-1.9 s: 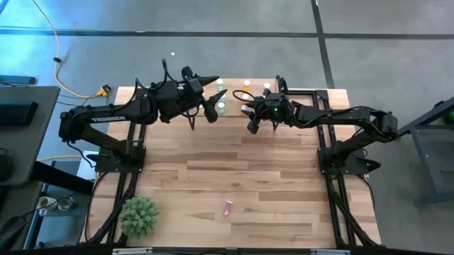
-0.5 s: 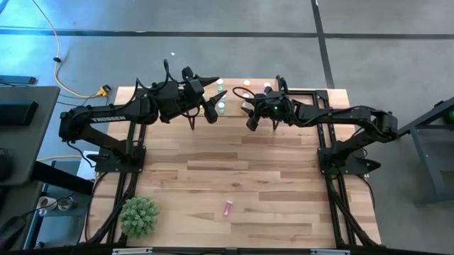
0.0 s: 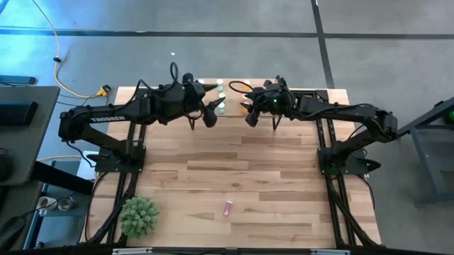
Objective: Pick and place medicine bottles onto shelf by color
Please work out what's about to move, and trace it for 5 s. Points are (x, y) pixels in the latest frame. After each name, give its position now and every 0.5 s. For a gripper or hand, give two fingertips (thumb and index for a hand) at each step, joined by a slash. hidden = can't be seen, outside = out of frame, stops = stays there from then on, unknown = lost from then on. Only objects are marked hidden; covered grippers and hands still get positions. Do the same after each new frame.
robot's left gripper: (218, 86)/(225, 97) (213, 118)/(219, 128) (198, 126)/(204, 137) (182, 117)/(186, 129) (173, 113)/(177, 125) (172, 114)/(177, 126) (172, 114)/(177, 126) (172, 114)/(177, 126) (172, 114)/(177, 126) (172, 126)/(174, 139) (173, 138)/(172, 150)
robot's right gripper: (240, 104)/(244, 97) (241, 97)/(245, 90) (237, 127)/(240, 122) (221, 146)/(222, 139) (214, 170)/(218, 165) (220, 192)/(227, 189) (224, 201)/(232, 201) (222, 212)/(230, 212) (225, 211)/(232, 211) (224, 204)/(227, 204) (207, 180)/(210, 179)

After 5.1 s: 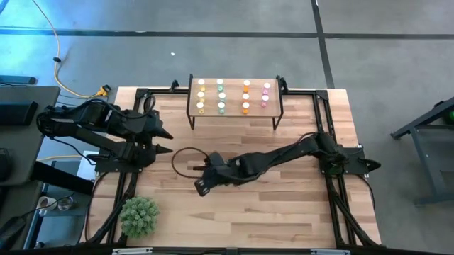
pink medicine bottle: hidden hidden (202, 118) (203, 115) (204, 111) (204, 110) (203, 106) (205, 104) (216, 109) (222, 107) (223, 106)
robot's left gripper: (173, 139)/(172, 151) (179, 136)/(179, 148) (192, 119)/(192, 132) (208, 107)/(210, 120) (209, 105)/(211, 114) (209, 107)/(210, 113) (207, 102)/(209, 107) (204, 100)/(207, 105) (217, 106)/(219, 111) (222, 104)/(225, 109) (225, 103)/(227, 108)
robot's right gripper: (203, 177)/(206, 175) (196, 158)/(197, 155) (201, 132)/(202, 128) (203, 123)/(204, 119) (205, 118)/(205, 114) (205, 118)/(206, 114) (212, 120)/(213, 111) (232, 92)/(235, 83) (231, 102)/(230, 92) (225, 109)/(224, 100) (224, 109)/(222, 100)

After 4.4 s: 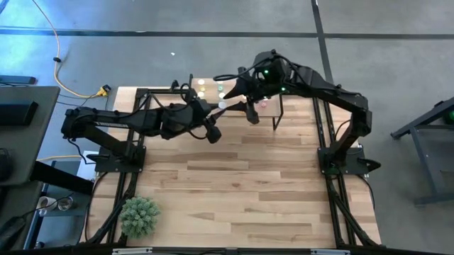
pink medicine bottle: (222, 108) (223, 106) (223, 105) (223, 104) (232, 95) (255, 88) (265, 103) (265, 109) stops
robot's left gripper: (222, 105)/(225, 109) (225, 104)/(227, 108) (225, 103)/(227, 107) (224, 100)/(227, 106) (221, 97)/(228, 108) (217, 92)/(224, 103) stops
robot's right gripper: (226, 108)/(225, 99) (224, 109)/(222, 100) (223, 107)/(222, 101) (223, 106)/(222, 101) (227, 96)/(228, 90) (253, 84)/(254, 78) (264, 104)/(265, 100) (262, 111)/(264, 107) (262, 109)/(264, 105) stops

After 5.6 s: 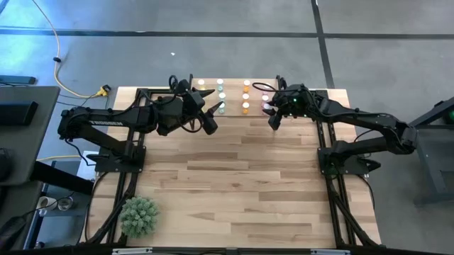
robot's left gripper: (215, 90)/(222, 101) (215, 90)/(222, 101) (205, 94)/(212, 105) (188, 114)/(190, 126) (177, 127)/(178, 138) (175, 134)/(175, 144) (178, 138)/(179, 147) stops
robot's right gripper: (263, 110)/(266, 104) (262, 109)/(266, 102) (258, 103)/(262, 96) (252, 92)/(255, 85) (252, 91)/(254, 85) (261, 88)/(263, 82) (293, 108)/(293, 100) (289, 133)/(290, 127) (287, 146)/(286, 140) stops

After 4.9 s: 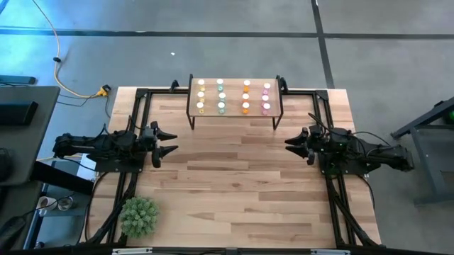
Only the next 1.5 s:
human hand: outside outside (0, 228)/(7, 221) (0, 239)/(4, 232)

